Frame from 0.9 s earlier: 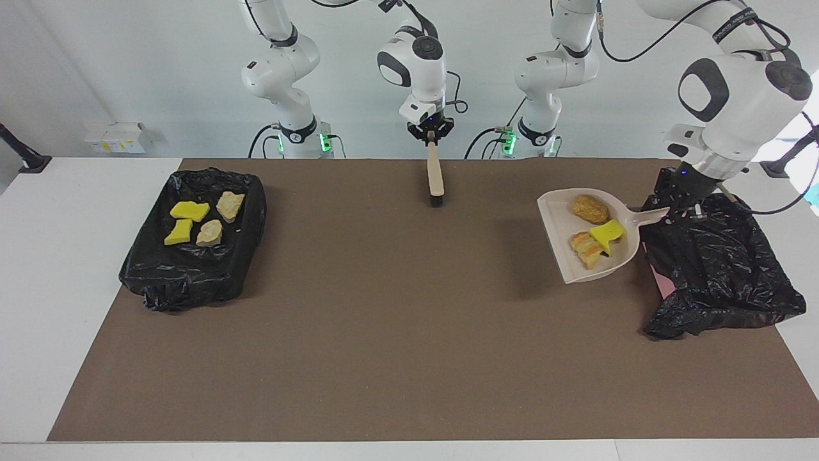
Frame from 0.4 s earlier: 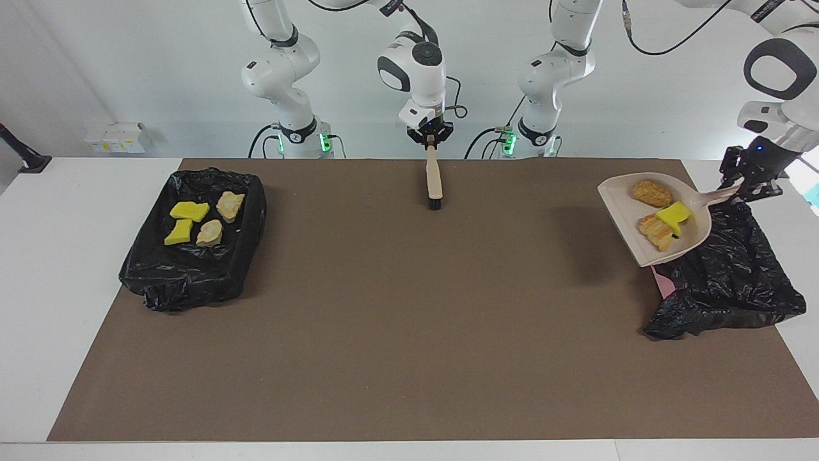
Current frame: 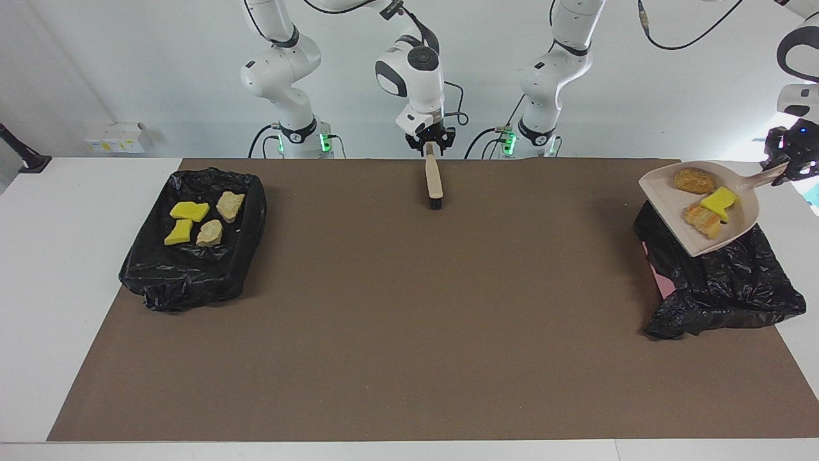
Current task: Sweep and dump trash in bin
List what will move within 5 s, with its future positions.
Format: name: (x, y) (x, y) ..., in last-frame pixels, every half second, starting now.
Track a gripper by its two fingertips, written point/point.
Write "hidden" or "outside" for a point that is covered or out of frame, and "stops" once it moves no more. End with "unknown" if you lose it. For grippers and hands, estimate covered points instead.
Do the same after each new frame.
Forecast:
beige dustpan: (704, 206) (743, 218) (772, 224) (784, 223) (789, 219) (791, 216) (789, 215) (781, 215) (757, 219) (717, 227) (678, 236)
brown bread roll: (694, 181) (703, 199) (701, 219) (688, 234) (688, 234) (688, 234) (688, 234) (688, 234) (688, 234) hidden hidden
pale bread chunk: (703, 220) (726, 236) (723, 254) (702, 267) stops
yellow sponge piece: (718, 202) (746, 216) (761, 226) (761, 232) (756, 239) (745, 246) (745, 251) (745, 251) hidden hidden (745, 251)
robot's left gripper: (767, 174)/(777, 183) outside outside outside outside outside outside outside outside (777, 170)/(789, 180) (738, 177)/(752, 185)
robot's right gripper: (424, 154)/(441, 154) (385, 156)/(415, 161) (310, 153)/(344, 157) (244, 138)/(284, 141) (216, 149)/(260, 153) (199, 146)/(243, 153) (193, 144)/(237, 150) (183, 139)/(226, 146) stops

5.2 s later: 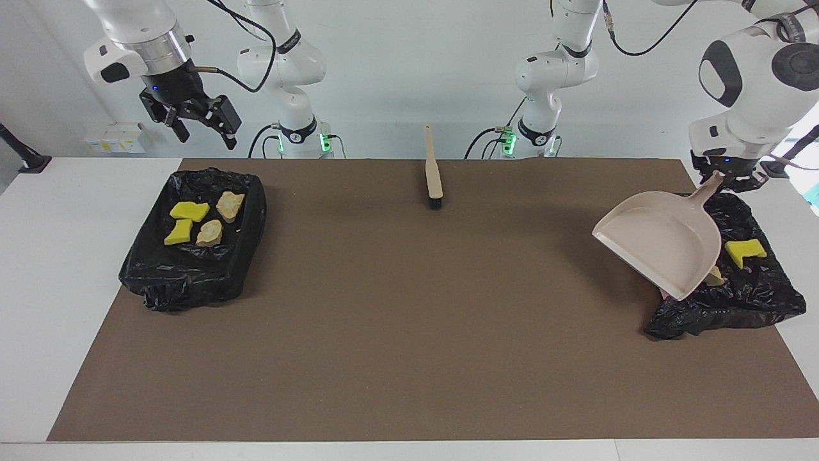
beige dustpan: (662, 239) (598, 250) (535, 258) (476, 273) (446, 285) stops
robot's left gripper: (707, 182)/(721, 189) (626, 191)/(639, 197) (553, 196)/(566, 199) (475, 215)/(487, 216) (438, 233)/(450, 234) (440, 232)/(475, 234) (516, 250)/(551, 245) (585, 247)/(623, 249) (629, 220)/(673, 222) (632, 196)/(676, 197) (633, 180)/(678, 181)

